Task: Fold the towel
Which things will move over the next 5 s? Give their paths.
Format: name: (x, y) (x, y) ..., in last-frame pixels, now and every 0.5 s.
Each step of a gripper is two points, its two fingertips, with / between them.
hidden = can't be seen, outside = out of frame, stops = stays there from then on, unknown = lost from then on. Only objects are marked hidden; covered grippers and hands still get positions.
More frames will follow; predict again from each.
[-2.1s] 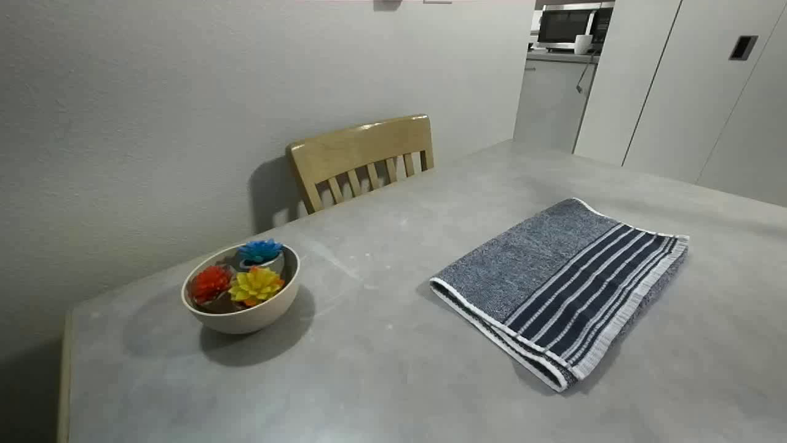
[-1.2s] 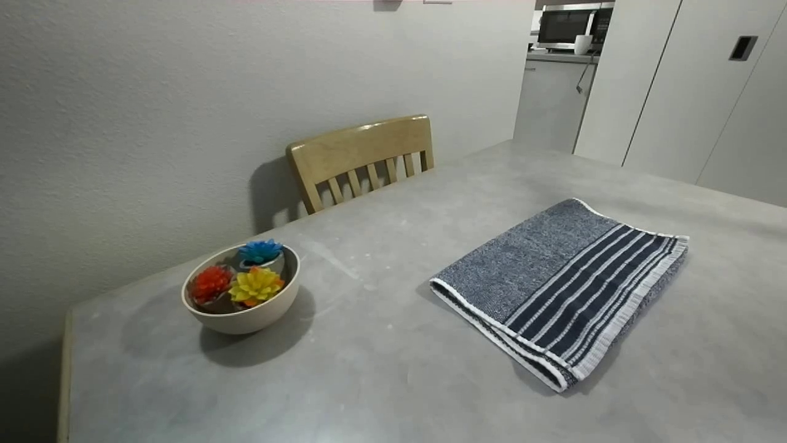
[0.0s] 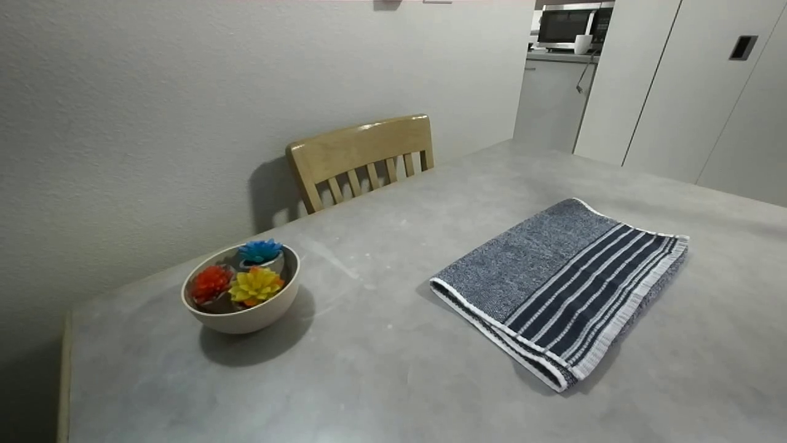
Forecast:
gripper: outside (776, 121)/(767, 144) (717, 157)/(703, 183) (654, 226)/(640, 262) (631, 241)/(612, 279) (558, 302)/(520, 337) (548, 316)/(507, 352) (544, 313)/(504, 352) (531, 306)/(500, 350) (528, 294)/(503, 334) (511, 305)/(478, 342)

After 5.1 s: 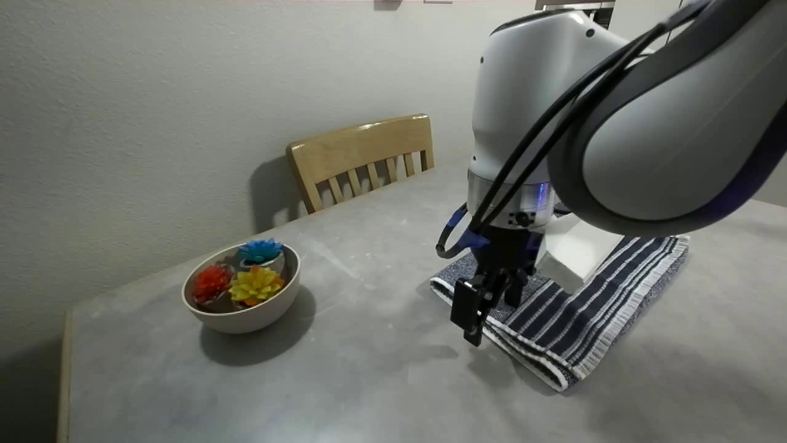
blue striped towel: (567, 284) (567, 284) (567, 284) (567, 284) (567, 284) (563, 289) (559, 294) (562, 295) (569, 292) (585, 270) (607, 255)
gripper: (509, 304)/(474, 340) (510, 307)/(469, 341) (513, 307)/(468, 342) (524, 304)/(478, 340) (533, 301)/(487, 338) (522, 312)/(497, 333) (512, 333)/(509, 336) (509, 348)/(507, 351) (539, 318)/(539, 322) (572, 245)/(574, 248) (610, 202)/(613, 204)

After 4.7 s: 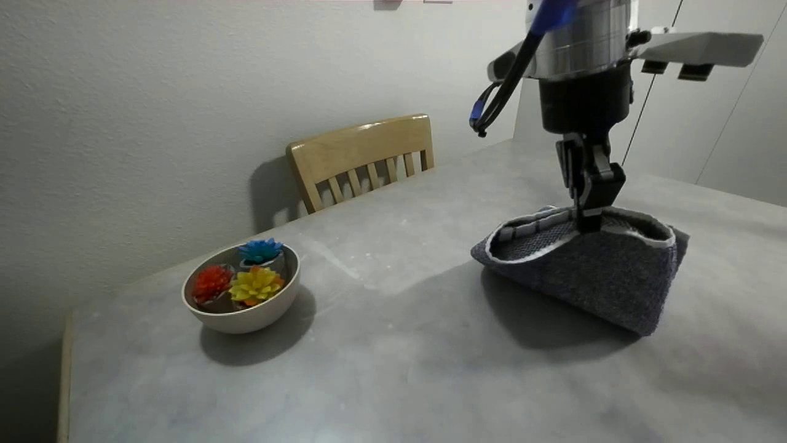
blue striped towel: (590, 263) (616, 251) (629, 251) (636, 251) (632, 252) (627, 252) (628, 251) (628, 249) (626, 247) (623, 245) (620, 241)
gripper: (584, 226)/(586, 229) (628, 198)/(631, 199) (654, 205)/(657, 206) (650, 202)/(653, 203) (640, 207)/(643, 207) (645, 216)/(648, 216) (640, 215)/(643, 214) (640, 209)/(643, 208) (636, 208)/(639, 207) (626, 202)/(629, 201) (624, 199)/(626, 197)

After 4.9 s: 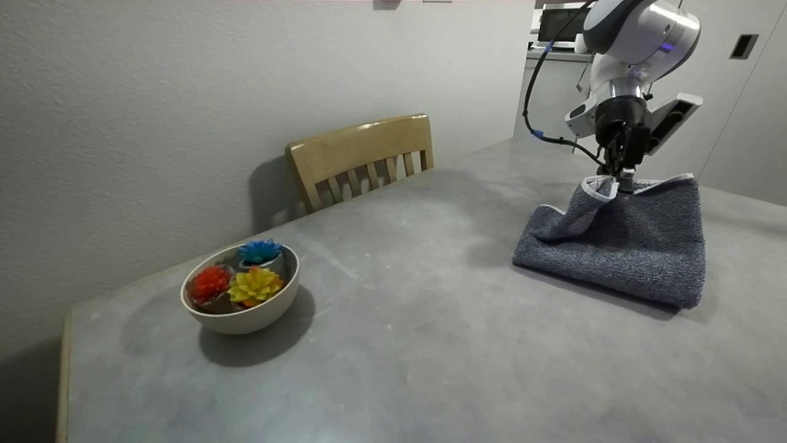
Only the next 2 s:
blue striped towel: (621, 242) (616, 238) (612, 245) (609, 252) (609, 252)
gripper: (625, 199)/(627, 197) (626, 196)/(627, 194) (629, 197)/(637, 183) (624, 193)/(640, 167) (645, 161)/(658, 141)

